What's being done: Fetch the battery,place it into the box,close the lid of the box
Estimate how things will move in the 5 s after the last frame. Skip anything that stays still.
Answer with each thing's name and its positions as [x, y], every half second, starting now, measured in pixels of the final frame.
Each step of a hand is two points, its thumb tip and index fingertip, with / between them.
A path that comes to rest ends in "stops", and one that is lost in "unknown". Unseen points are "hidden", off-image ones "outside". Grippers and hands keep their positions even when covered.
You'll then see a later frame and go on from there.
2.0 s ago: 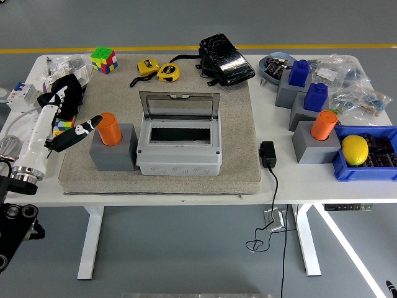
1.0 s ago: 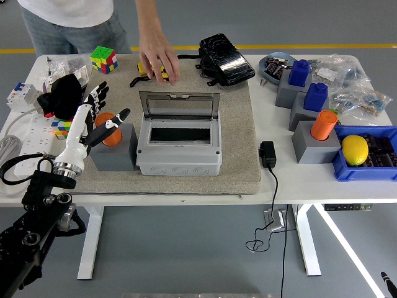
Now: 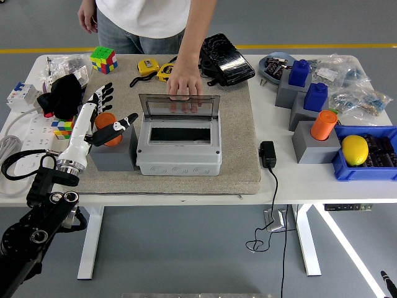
orange cylindrical battery: [109, 129] [110, 129] [112, 129] [112, 129] [111, 130] [107, 132] [105, 133] [103, 130] [106, 118] [130, 116] [165, 124]
left robot hand: [137, 115]/[112, 84] [141, 125]/[112, 84] [142, 130]/[120, 97] [143, 129]/[124, 101] [142, 129]/[125, 106] [138, 128]/[124, 115] [137, 123]/[121, 118] [136, 116]/[119, 116] [142, 111]/[124, 108] [167, 125]/[150, 116] [197, 137]/[183, 122]

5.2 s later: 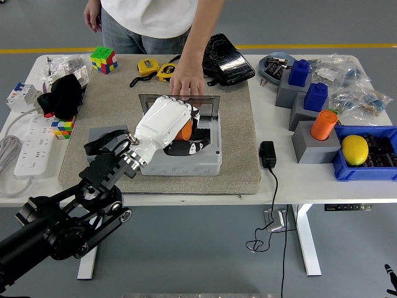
orange cylindrical battery: [179, 128] [190, 127] [187, 121] [190, 124] [193, 126] [194, 129] [186, 133] [176, 134] stops
left robot hand: [208, 142]/[196, 125] [216, 141]/[206, 124] [216, 133]/[203, 121] [219, 136]/[206, 123] [225, 138]/[209, 124] [230, 140]/[211, 126] [233, 147]/[219, 126] [246, 142]/[236, 112] [239, 131]/[229, 85] [215, 110]/[200, 64] [181, 90]/[159, 44]
human hand on the right: [172, 95]/[176, 110] [172, 95]/[176, 110] [172, 95]/[175, 110] [171, 95]/[175, 110] [171, 95]/[175, 110] [171, 95]/[175, 110] [171, 95]/[175, 110] [171, 95]/[175, 110] [172, 92]/[177, 106] [203, 105]/[205, 117] [190, 125]/[192, 140]
human hand on the left: [94, 27]/[95, 32] [94, 27]/[95, 32] [94, 27]/[95, 32] [94, 27]/[95, 32] [94, 27]/[95, 32] [94, 27]/[95, 32] [94, 27]/[95, 32] [94, 27]/[95, 32] [91, 29]/[89, 34] [88, 29]/[86, 34] [83, 24]/[82, 29]

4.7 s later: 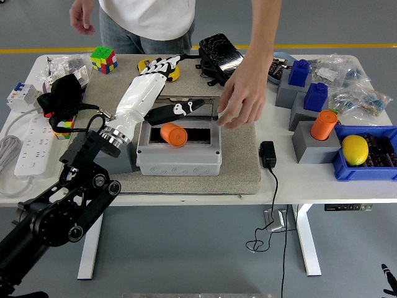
orange cylindrical battery: [174, 135] [172, 134] [189, 143] [187, 144] [187, 144] [187, 144] [181, 144] stops
tinted transparent box lid: [180, 107] [180, 107] [180, 107] [180, 107] [180, 107] [180, 110] [174, 114] [181, 115] stops
left robot hand: [204, 101]/[187, 56] [166, 83]/[141, 37] [156, 89]/[130, 45] [170, 105]/[148, 64] [182, 120]/[163, 82] [184, 129]/[166, 89] [172, 139]/[158, 99] [169, 139]/[156, 97] [177, 129]/[167, 91] [177, 134]/[168, 101] [176, 138]/[167, 109]
human hand on the right: [219, 112]/[218, 124] [171, 134]/[175, 151] [211, 55]/[215, 65] [177, 91]/[182, 106] [172, 96]/[177, 111] [172, 96]/[178, 111] [169, 95]/[174, 109] [171, 97]/[178, 110] stops
human hand on the left: [87, 28]/[86, 34] [81, 21]/[79, 26] [82, 24]/[81, 29] [84, 24]/[82, 29] outside [100, 12]/[100, 17] stops

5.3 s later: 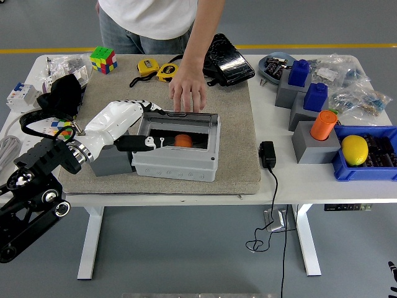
tinted transparent box lid: [179, 119] [177, 130] stops
left robot hand: [174, 140]/[165, 114] [171, 150]/[161, 127] [165, 130]/[153, 103] [141, 85]/[122, 52] [113, 70]/[84, 32] [100, 79]/[75, 48] [57, 66]/[51, 55] [49, 69]/[45, 63] [47, 74]/[42, 68] [47, 73]/[41, 67] [46, 72]/[40, 66]
right robot hand: [390, 262]/[391, 289] [391, 263]/[392, 289] [389, 263]/[390, 289] [385, 264]/[386, 290] [382, 266]/[383, 291] [380, 264]/[381, 290] [379, 264]/[380, 289] stops
human hand on the right: [171, 98]/[177, 113] [171, 97]/[178, 113] [137, 79]/[143, 96] [0, 17]/[1, 27] outside outside outside outside outside outside outside

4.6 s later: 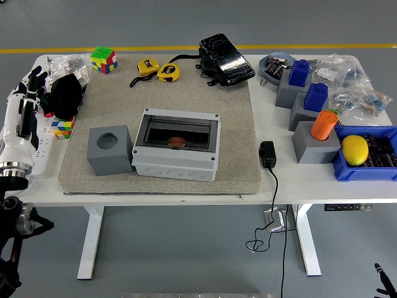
left robot hand: [47, 73]/[40, 66] [46, 72]/[39, 66] [45, 71]/[38, 65] [47, 73]/[43, 67] [50, 75]/[47, 70] stops

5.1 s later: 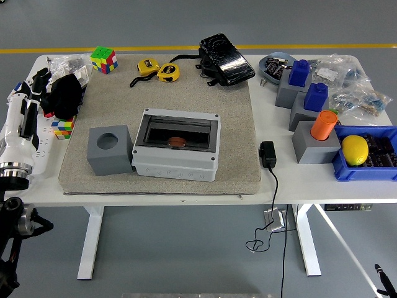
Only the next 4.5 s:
left robot hand: [50, 73]/[47, 68] [50, 72]/[45, 67] [49, 71]/[45, 67] [49, 72]/[45, 67] [49, 72]/[46, 68] [51, 73]/[48, 69] [54, 74]/[50, 69] [58, 76]/[55, 71] [58, 77]/[55, 72] [55, 81]/[58, 75]
right robot hand: [377, 264]/[378, 291] [376, 264]/[377, 290] [375, 264]/[377, 290] [376, 265]/[377, 290] [377, 265]/[378, 291] [379, 266]/[380, 291] [381, 279]/[383, 297] outside outside outside

